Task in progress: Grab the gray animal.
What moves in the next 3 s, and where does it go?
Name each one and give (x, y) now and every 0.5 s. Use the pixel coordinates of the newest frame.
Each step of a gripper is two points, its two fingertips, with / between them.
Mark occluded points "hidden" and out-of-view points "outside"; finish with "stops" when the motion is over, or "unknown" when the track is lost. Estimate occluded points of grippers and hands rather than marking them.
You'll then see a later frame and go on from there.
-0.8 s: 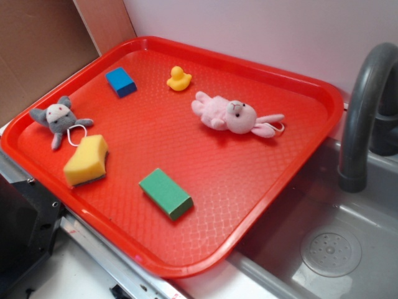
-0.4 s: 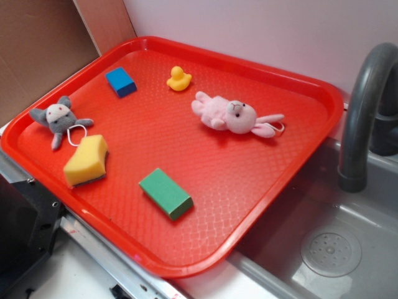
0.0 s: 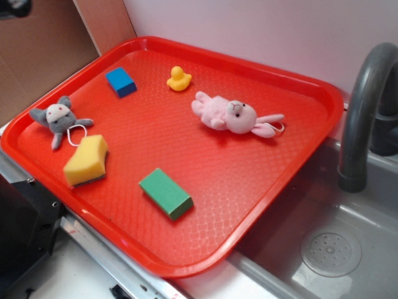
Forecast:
gray plush animal: (60, 119) (60, 119) (60, 116) (62, 109) (69, 94) (80, 73) (93, 49)
robot's right gripper: outside/(10, 14) outside/(40, 51) (14, 110)/(58, 92) (48, 129)/(82, 109) (54, 116)/(81, 111) (79, 79)/(103, 92) (95, 29)/(111, 48)

